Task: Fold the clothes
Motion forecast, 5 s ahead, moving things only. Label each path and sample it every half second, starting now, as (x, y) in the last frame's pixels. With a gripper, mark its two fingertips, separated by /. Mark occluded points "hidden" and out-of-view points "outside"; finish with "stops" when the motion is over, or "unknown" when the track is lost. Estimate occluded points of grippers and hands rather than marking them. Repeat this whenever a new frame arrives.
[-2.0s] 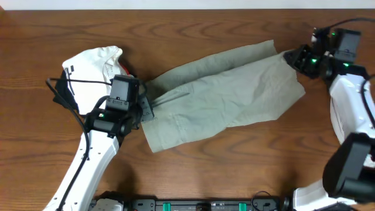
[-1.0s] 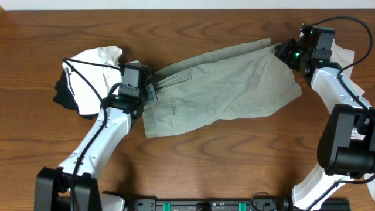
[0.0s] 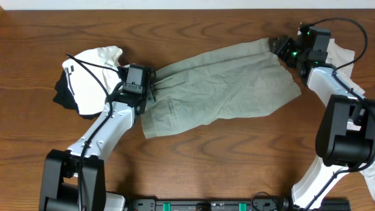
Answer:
khaki green shorts: (221, 89) (221, 89) (221, 89) (221, 89) (219, 89) (217, 89) (228, 92) (243, 95) (242, 95) (237, 94) (234, 94)
robot's left gripper: (125, 96)/(146, 90) (133, 86)/(139, 85) (155, 106)/(159, 106) (155, 110)/(160, 110) (155, 108)/(161, 108) (155, 106)/(162, 107) (155, 106)/(162, 106) (156, 106)/(163, 107) (184, 95)/(190, 97) (179, 94)/(184, 96) (172, 92)/(177, 93)
robot's right gripper: (269, 39)/(280, 48) (270, 69)/(274, 72) (245, 62)/(246, 63) (247, 42)/(249, 43) (268, 78)/(279, 87) (262, 98)/(268, 102) (286, 113)/(286, 113) (288, 99)/(296, 104) (273, 83)/(274, 84) (245, 108)/(246, 109) (246, 119)/(261, 123)

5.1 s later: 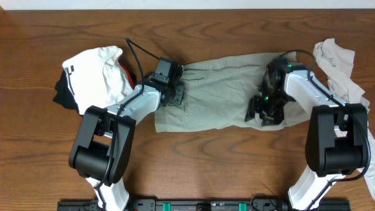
khaki green shorts: (233, 94) (234, 94) (235, 96) (233, 96) (231, 97) (232, 97) (229, 99) (229, 99) (227, 98) (251, 100) (251, 100)
robot's left gripper: (172, 92)/(177, 93) (173, 92)/(178, 93) (170, 93)/(178, 95) (181, 92)/(188, 94) (189, 106)/(194, 108) (186, 106)/(191, 108) (173, 100)/(193, 105) (161, 102)/(185, 104) (140, 117)/(164, 110) (149, 127)/(173, 119) (163, 130)/(184, 118)
robot's right gripper: (245, 121)/(260, 126) (261, 130)/(261, 130) (265, 123)/(275, 126) (264, 86)/(266, 87) (242, 103)/(244, 103) (297, 110)/(300, 111) (301, 96)/(304, 99) (256, 85)/(258, 85) (245, 99)/(246, 99) (272, 101)/(276, 102) (265, 101)/(273, 103)

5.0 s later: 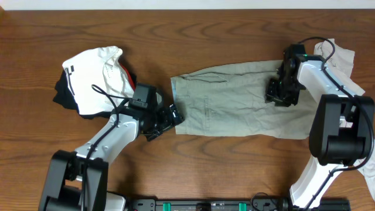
khaki green shorts: (251, 100) (252, 100) (253, 100) (239, 107) (205, 108) (188, 103) (199, 108) (203, 108) (209, 107) (217, 106) (224, 105)
robot's left gripper: (163, 130)/(184, 118) (181, 112)/(198, 104) (186, 108)/(195, 105) (179, 116)/(180, 116) (144, 104)/(145, 104) (136, 83)/(136, 83) (183, 95)/(183, 95) (203, 99)/(204, 99) (203, 102)/(204, 102) (211, 89)/(212, 89) (232, 100)/(233, 100)
robot's right gripper: (265, 101)/(273, 103) (240, 91)/(247, 92) (229, 100)/(234, 100) (237, 101)/(242, 101) (261, 98)/(266, 100) (271, 98)/(276, 100) (274, 99)/(280, 101) stops

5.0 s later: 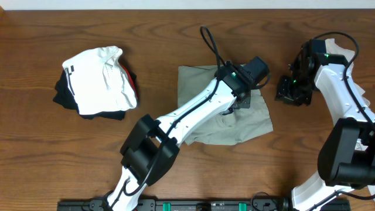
khaki green shorts: (224, 105) (224, 105) (224, 105) (225, 106) (227, 106) (229, 106) (236, 106) (241, 107) (242, 108) (243, 109) (246, 111)
robot's left gripper: (232, 100)/(233, 100) (229, 99)/(248, 101) (209, 81)/(213, 82) (180, 91)/(184, 91) (185, 115)/(190, 117) (190, 106)/(197, 108) (191, 113)/(196, 114) (175, 107)/(190, 109) (190, 108)/(209, 109) (199, 105)/(217, 106) (214, 107)/(224, 109)
robot's right gripper: (275, 99)/(282, 101) (277, 100)/(284, 102) (275, 90)/(279, 92) (232, 103)/(235, 102) (269, 128)/(272, 128) (238, 88)/(240, 88) (245, 90)/(246, 90) (255, 94)/(263, 97) (248, 105)/(255, 107) (244, 121)/(245, 121) (246, 127)/(246, 127)

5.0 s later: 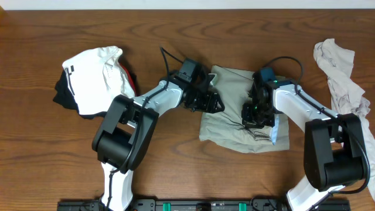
khaki green shorts: (246, 111) (246, 112) (242, 111) (229, 105) (175, 94) (120, 83) (100, 79) (103, 80) (104, 81) stops
robot's left gripper: (214, 107)/(224, 109) (219, 104)/(233, 107) (234, 111)/(235, 111) (217, 90)/(217, 90) (128, 57)/(129, 57) (85, 74)/(86, 74) (48, 97)/(65, 78) (69, 57)/(70, 57) (89, 75)/(90, 75) (88, 76)/(88, 76) (85, 95)/(88, 93)
robot's right gripper: (246, 127)/(246, 127) (246, 127)/(247, 127) (247, 128)/(247, 128) (272, 108)/(272, 108) (276, 103)/(277, 104) (276, 104)/(277, 104) (276, 107)/(277, 107) (276, 101)/(277, 102) (274, 102)/(275, 102) (272, 103)/(273, 103) (272, 104)/(273, 105)

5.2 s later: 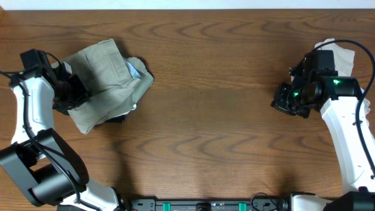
robot's left gripper: (87, 97)/(90, 94) (84, 76)/(94, 74) (93, 116)/(130, 120) (90, 115)/(128, 118) (90, 115)/(128, 118) (90, 116)/(128, 118) (90, 116)/(128, 118) (90, 116)/(128, 118) (90, 116)/(128, 118) (70, 123)/(112, 124) (76, 95)/(117, 99)
robot's right gripper: (272, 104)/(273, 105) (270, 91)/(275, 92) (270, 112)/(303, 103) (269, 132)/(300, 123) (279, 135)/(315, 123) (265, 140)/(296, 133) (258, 141)/(286, 136) stops

